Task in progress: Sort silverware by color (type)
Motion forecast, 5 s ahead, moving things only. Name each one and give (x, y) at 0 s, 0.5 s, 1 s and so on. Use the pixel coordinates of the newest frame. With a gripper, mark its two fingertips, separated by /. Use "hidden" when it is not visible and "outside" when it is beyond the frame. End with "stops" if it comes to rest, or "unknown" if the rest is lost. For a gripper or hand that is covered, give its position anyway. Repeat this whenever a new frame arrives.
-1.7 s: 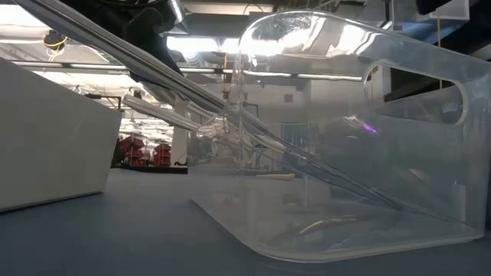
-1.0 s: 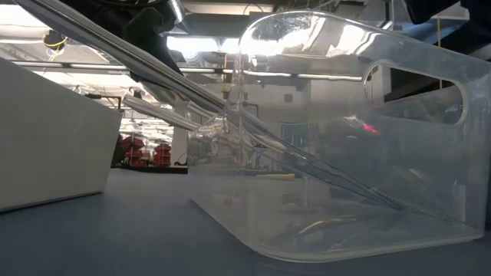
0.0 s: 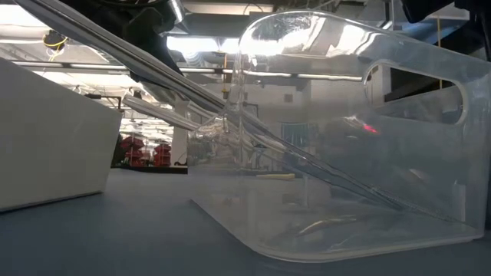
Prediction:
robot's left gripper: (186, 90)/(189, 87) (187, 90)/(189, 87) (186, 90)/(189, 87) (187, 90)/(189, 87) (186, 90)/(189, 87) (186, 90)/(189, 87) (186, 90)/(189, 87) (187, 90)/(189, 87) (186, 90)/(189, 87) (182, 60)/(183, 55) (139, 23)/(135, 16)

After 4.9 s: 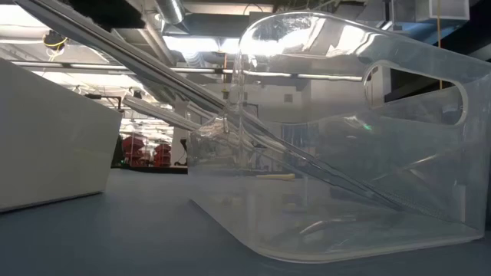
yellow-handled knife: hidden hidden hidden hidden hidden (435, 19) (440, 66) (433, 80) (430, 89) hidden hidden
robot's left gripper: (148, 24)/(144, 17) (119, 23)/(113, 17) (122, 52)/(116, 47) (127, 59)/(122, 56) (128, 60)/(122, 57) stops

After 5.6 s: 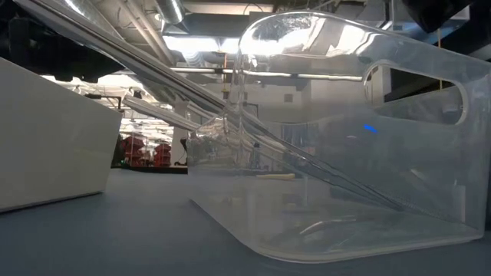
robot's right gripper: outside outside outside (460, 36)/(460, 50) (377, 66)/(378, 71) (324, 68)/(326, 72) (295, 78)/(298, 80) (279, 117)/(282, 117) (277, 149)/(279, 147) (275, 166)/(277, 163) (278, 176)/(280, 173)

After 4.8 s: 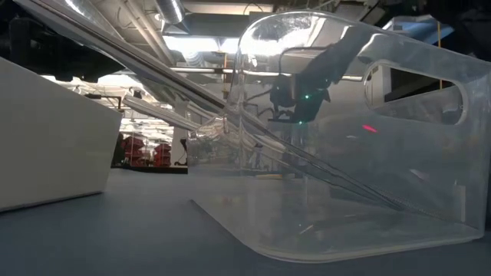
yellow-handled knife: (269, 176) (269, 176) (269, 176) (269, 176) (271, 165) (276, 140) (282, 112) (312, 72) (341, 39) (360, 18) (396, 14)
robot's right gripper: (278, 173)/(280, 170) (278, 180)/(280, 177) (278, 181)/(279, 178) (279, 180)/(279, 180) (280, 176)/(280, 176) (289, 159)/(290, 159) (298, 122)/(298, 123) (335, 71)/(334, 74) (426, 19)/(422, 26) outside outside

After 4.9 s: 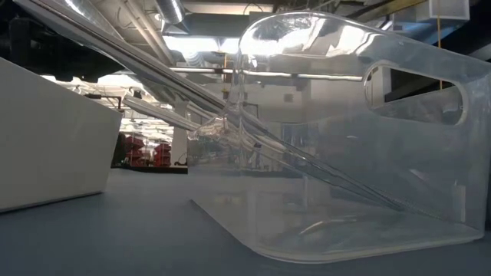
yellow-handled knife: (384, 10) (434, 34) (437, 67) hidden hidden hidden hidden hidden hidden hidden hidden

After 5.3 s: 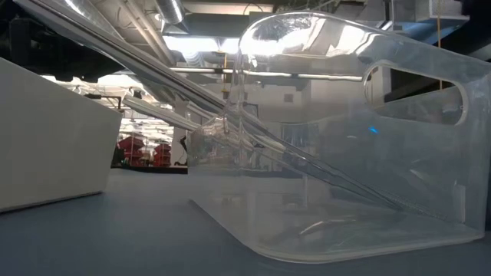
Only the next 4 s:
robot's right gripper: (484, 11)/(478, 16) outside (414, 15)/(411, 17) (425, 18)/(422, 21) (420, 18)/(420, 18) (398, 40)/(398, 40) (390, 74)/(390, 74) (389, 79)/(389, 79) (386, 83)/(386, 83)

